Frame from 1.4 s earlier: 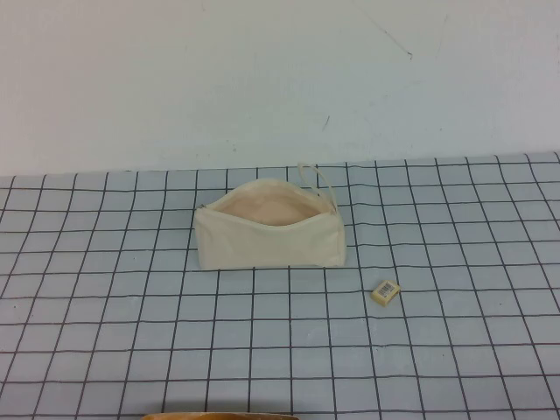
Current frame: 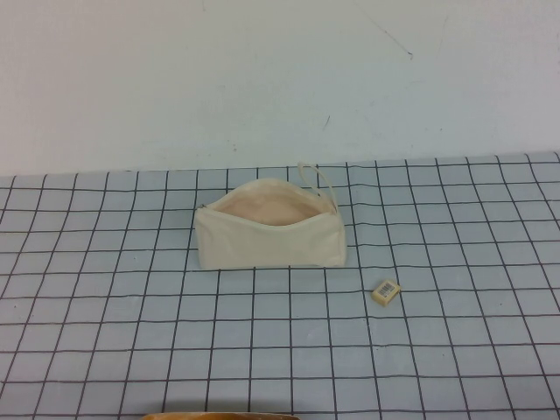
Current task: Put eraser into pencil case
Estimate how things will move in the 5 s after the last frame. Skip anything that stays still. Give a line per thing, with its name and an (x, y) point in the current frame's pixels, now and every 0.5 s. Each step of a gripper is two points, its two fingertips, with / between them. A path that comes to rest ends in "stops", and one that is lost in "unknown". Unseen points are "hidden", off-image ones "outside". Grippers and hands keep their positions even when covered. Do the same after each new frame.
robot's right gripper: outside outside outside (532, 272)/(532, 272) (407, 295)/(411, 286) (378, 300)/(401, 269) (373, 310)/(394, 284) (379, 294)/(391, 279) (331, 200)/(345, 185) (259, 170)/(275, 159) (253, 173)/(275, 158)

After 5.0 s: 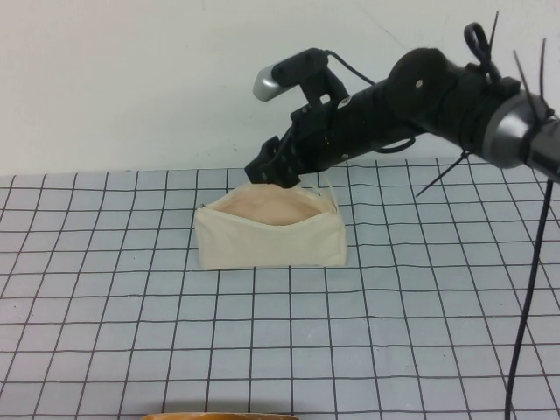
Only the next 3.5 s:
robot's right gripper: (252, 174)/(275, 159) (332, 77)/(332, 76) outside outside outside outside outside outside

